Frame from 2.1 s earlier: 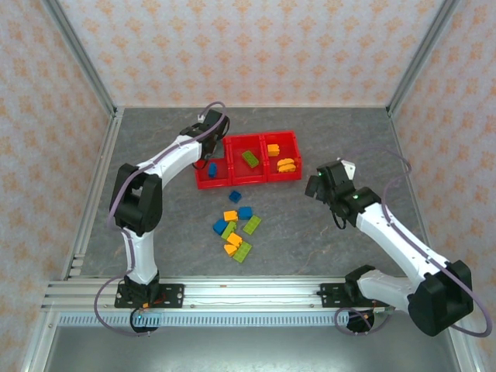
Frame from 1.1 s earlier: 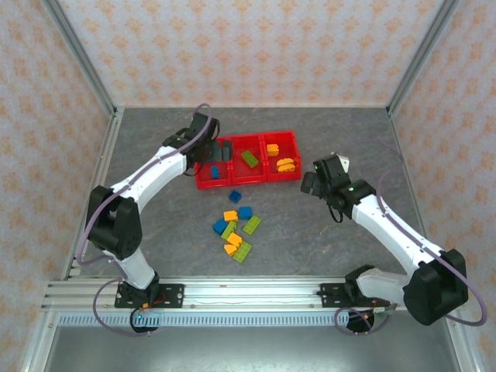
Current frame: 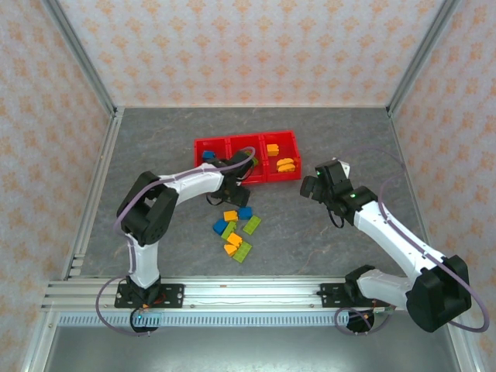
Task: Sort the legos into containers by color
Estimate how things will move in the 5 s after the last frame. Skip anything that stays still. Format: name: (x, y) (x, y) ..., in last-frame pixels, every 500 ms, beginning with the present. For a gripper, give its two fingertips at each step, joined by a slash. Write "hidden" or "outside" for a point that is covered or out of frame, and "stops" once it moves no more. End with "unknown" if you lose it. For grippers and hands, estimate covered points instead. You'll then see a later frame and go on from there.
robot's left gripper: (223, 195)/(241, 201) (231, 198)/(241, 201) (233, 193)/(239, 195) (223, 154)/(231, 155) (212, 156)/(219, 156) (207, 156)/(222, 155) (199, 155)/(224, 152) (223, 186)/(248, 189) (242, 196)/(261, 208) (246, 216)/(263, 227) (243, 225)/(258, 233)

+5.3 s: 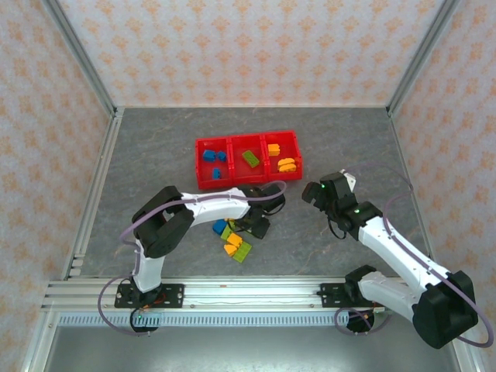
wide green brick: (252, 225) hidden hidden hidden hidden (245, 168) (244, 168) hidden (244, 168) stops
robot's left gripper: (246, 225)/(258, 232) (251, 227)/(258, 230) (254, 195)/(261, 197) (244, 162)/(251, 163) (243, 159)/(251, 161) (236, 154)/(259, 158) (220, 164)/(247, 169) (240, 193)/(260, 201) (238, 201)/(255, 208) (239, 207)/(254, 214) (241, 209)/(253, 214)
robot's right gripper: (311, 191)/(336, 203) (310, 190)/(335, 202) (332, 181)/(352, 200) (328, 190)/(348, 208) (295, 199)/(316, 208) (284, 208)/(305, 213) (285, 203)/(307, 209) (291, 193)/(313, 201) (296, 193)/(318, 202) (298, 194)/(320, 203) (299, 195)/(321, 205)

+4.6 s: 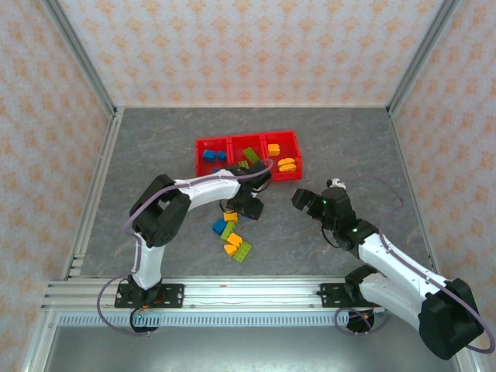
square blue brick: (247, 211) (247, 211) hidden hidden hidden hidden (214, 164) (213, 171) stops
robot's left gripper: (239, 208)/(253, 215) (243, 210)/(252, 214) (243, 210)/(253, 213) (248, 185)/(259, 187) (218, 150)/(229, 151) (204, 152)/(215, 153) (202, 161)/(213, 162) (186, 135)/(214, 138) (165, 162)/(196, 167) (158, 175)/(189, 176) (170, 191)/(197, 189)
robot's right gripper: (298, 194)/(320, 204) (299, 193)/(322, 203) (296, 183)/(319, 192) (297, 173)/(321, 182) (305, 179)/(330, 188) (299, 173)/(326, 180) (302, 174)/(329, 182) (306, 171)/(333, 179) (253, 181)/(281, 183) (222, 205)/(250, 207) (221, 215)/(240, 215)

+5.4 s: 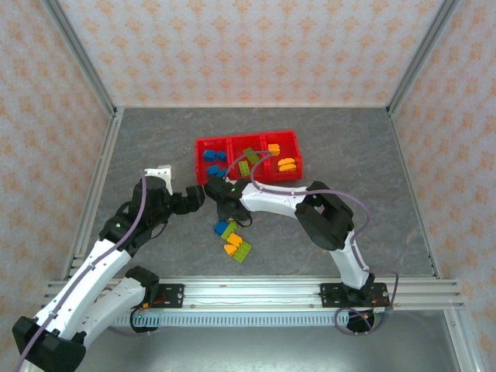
square orange brick: (230, 216) hidden hidden (272, 136) (276, 147) (277, 157) (277, 158) (279, 156) stops
robot's left gripper: (173, 192)/(200, 189) (179, 195)/(206, 193) (179, 196)/(206, 194) (178, 199)/(205, 195) (178, 201)/(205, 198) (178, 202)/(206, 199) (180, 202)/(207, 200) (190, 210)/(217, 208) (201, 223)/(222, 216) (210, 229)/(224, 216) (218, 230)/(230, 218)
robot's right gripper: (227, 215)/(238, 214) (232, 198)/(243, 197) (250, 158)/(261, 159) (265, 135)/(275, 137) (275, 137)/(285, 139) (273, 149)/(284, 152) (268, 136)/(288, 144) (286, 126)/(311, 138) (307, 148)/(333, 159) (306, 162)/(332, 172) (311, 181)/(334, 193)

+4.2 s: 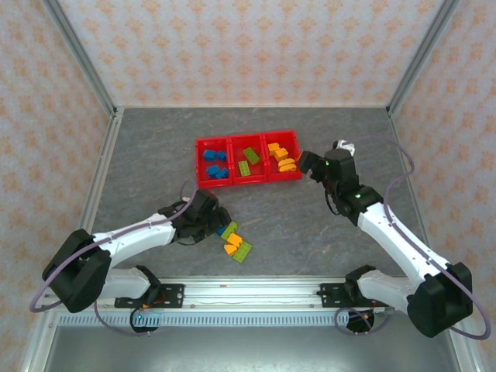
square blue brick: (222, 227) hidden hidden hidden hidden (215, 147) (218, 156) (219, 160) stops
robot's left gripper: (207, 230)/(226, 219) (214, 232)/(226, 218) (219, 229)/(230, 220) (225, 221)/(233, 218) (208, 184)/(216, 180) (202, 148)/(211, 146) (203, 152)/(215, 150) (200, 145)/(224, 141) (196, 159)/(223, 154) (183, 184)/(209, 180) (156, 191)/(182, 185)
robot's right gripper: (307, 156)/(333, 166) (306, 169)/(331, 179) (315, 183)/(337, 197) (318, 182)/(340, 196) (322, 181)/(343, 198) (328, 179)/(349, 197) (337, 181)/(358, 200) (336, 182)/(358, 200) (315, 171)/(339, 184) (243, 184)/(269, 181) (227, 228)/(243, 204)

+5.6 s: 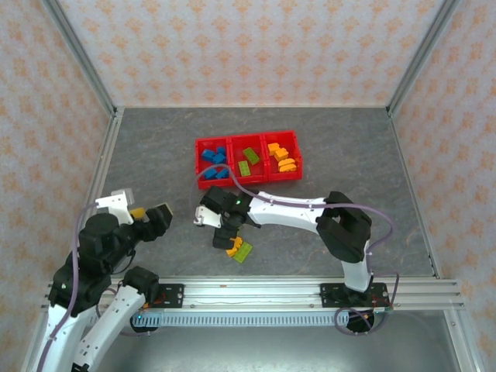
long green brick: hidden (232, 232) (239, 226) (242, 220) (244, 218) (245, 218) (245, 219) (243, 219) (250, 176) (246, 148) (239, 156)
square orange brick: (236, 242) (236, 242) (241, 236) stops
robot's left gripper: (143, 209)/(167, 205) (131, 215)/(153, 210) (132, 215)/(152, 210) (133, 211)/(152, 206) (138, 203)/(157, 197) (144, 200)/(163, 195) (154, 196)/(181, 192) (161, 195)/(187, 192) (170, 195)/(195, 196) (183, 199)/(207, 200) (182, 198)/(206, 199)
robot's right gripper: (221, 241)/(224, 215) (217, 240)/(220, 219) (227, 232)/(230, 214) (232, 215)/(237, 201) (238, 213)/(250, 197) (231, 204)/(255, 197) (233, 209)/(255, 212) (240, 213)/(247, 214) (246, 171)/(251, 171) (241, 137)/(246, 136) (235, 144)/(248, 144)

